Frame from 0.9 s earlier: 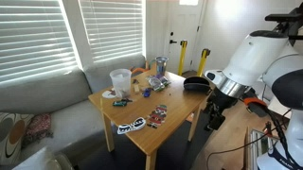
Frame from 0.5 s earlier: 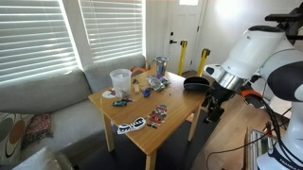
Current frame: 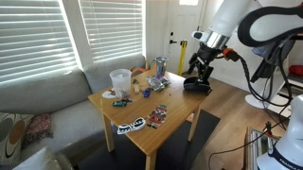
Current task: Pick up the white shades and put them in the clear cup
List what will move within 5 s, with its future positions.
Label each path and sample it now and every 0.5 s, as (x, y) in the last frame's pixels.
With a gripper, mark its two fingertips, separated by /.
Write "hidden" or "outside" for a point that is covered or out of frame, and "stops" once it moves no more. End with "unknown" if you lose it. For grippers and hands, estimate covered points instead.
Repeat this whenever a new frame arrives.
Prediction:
gripper: (189, 74)/(195, 84) (163, 83)/(172, 92) (159, 86)/(166, 96) (146, 106)/(150, 119) (140, 105)/(145, 115) (133, 105)/(140, 116) (133, 117)/(139, 125) (132, 124)/(136, 128) (130, 126)/(130, 126) (136, 118)/(138, 124) (135, 117)/(138, 127)

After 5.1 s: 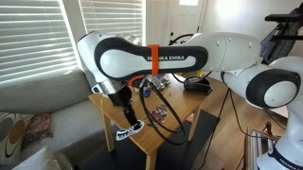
white sunglasses: (130, 130) (131, 131) (132, 133) (132, 124) (136, 107) (137, 79) (126, 58) (124, 58) (128, 64) (120, 71) (120, 79)
gripper: (135, 117)/(138, 128) (136, 124)/(140, 134) (141, 128)/(142, 131) (138, 121)/(138, 122) (135, 109)/(136, 111) (132, 70)/(133, 72) (125, 50)/(127, 51) (125, 47)/(127, 49) (129, 55)/(131, 56) (132, 58)/(136, 60) (126, 54)/(137, 61)

